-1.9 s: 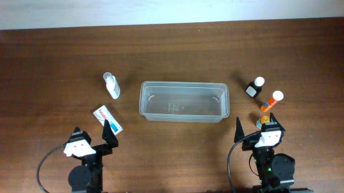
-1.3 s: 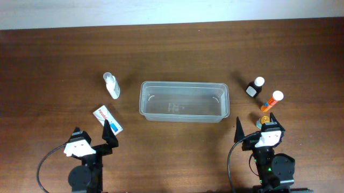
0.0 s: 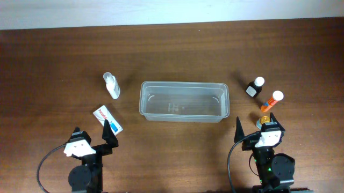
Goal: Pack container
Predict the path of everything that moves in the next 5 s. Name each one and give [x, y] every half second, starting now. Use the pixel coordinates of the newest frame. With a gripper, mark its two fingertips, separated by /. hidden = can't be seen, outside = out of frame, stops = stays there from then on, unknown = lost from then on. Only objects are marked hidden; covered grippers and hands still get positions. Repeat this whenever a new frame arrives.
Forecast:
robot's right gripper: [239, 118]/[267, 115] [239, 118]/[267, 115] [241, 116]/[270, 113] [269, 91]/[307, 92] [272, 81]/[309, 82] [266, 73]/[297, 68] [253, 84]/[270, 75] [250, 86]/[264, 77] [251, 85]/[265, 77] [250, 92]/[261, 84] [252, 90]/[258, 86]

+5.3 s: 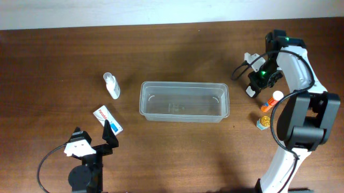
dark bottle with white cap: [255, 87] [256, 74] [253, 60] [217, 75] [212, 90] [212, 94] [212, 95] stops
robot's right gripper: [253, 89]/[257, 87] [258, 79]/[262, 78] [249, 61]/[253, 61] [209, 72]/[213, 72] [209, 91]/[213, 91] [208, 93]/[212, 93] [208, 95]/[212, 95] [208, 95]/[212, 95] [208, 96]/[212, 95] stops

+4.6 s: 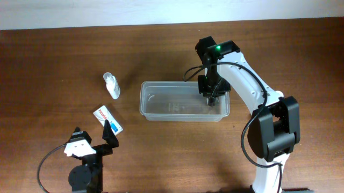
robot's right gripper: [207, 97]/[214, 96] [206, 97]/[214, 97] [206, 97]/[215, 97] [205, 83]/[216, 82] [264, 70]/[283, 75] [291, 74]/[316, 83] [279, 86]/[302, 94] [264, 92]/[285, 97] [261, 100]/[279, 103] [266, 101]/[280, 103] [270, 102]/[277, 104]

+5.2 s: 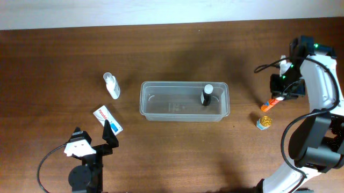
orange tube with white cap: [273, 101] [274, 98] [275, 97] [274, 98] [274, 98] [275, 98] [276, 86] [259, 78] [232, 85] [223, 88] [220, 95]
robot's right gripper: [272, 98]/[279, 99] [274, 93]/[283, 94] [269, 90]/[288, 93] [268, 92]/[284, 94] [271, 93]/[279, 94] [272, 96]/[278, 96] [278, 80]/[284, 81] [260, 74]/[265, 74] [233, 81]/[238, 80] [223, 85]/[229, 84] [220, 91]/[225, 90]

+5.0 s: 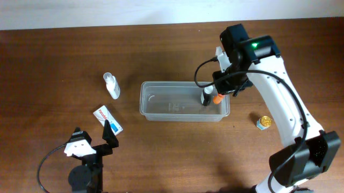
orange tube with white cap: [220, 95] [218, 102] stops
robot's left gripper: [79, 128]/[106, 121] [79, 128]/[106, 121] [79, 128]/[106, 121] [79, 128]/[106, 121] [79, 128]/[106, 121] [79, 128]/[106, 121] [79, 128]/[106, 121] [79, 128]/[106, 121] [79, 124]/[106, 119] [56, 107]/[91, 101] [49, 46]/[86, 46]
robot's right gripper: [220, 91]/[225, 90] [216, 100]/[221, 99] [215, 101]/[223, 99] [213, 99]/[225, 96] [215, 72]/[230, 69] [251, 63]/[280, 66] [270, 63]/[300, 69] stops

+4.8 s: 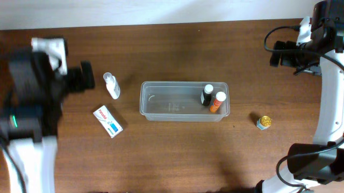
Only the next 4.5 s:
robot's left gripper: [50, 67]/[87, 65] [56, 43]/[91, 44] [88, 56]/[110, 57] [99, 68]/[120, 70] [100, 73]/[121, 75] [102, 79]/[122, 80] [102, 79]/[122, 81] [104, 83]/[121, 84] [106, 83]/[119, 83] [108, 82]/[117, 82]

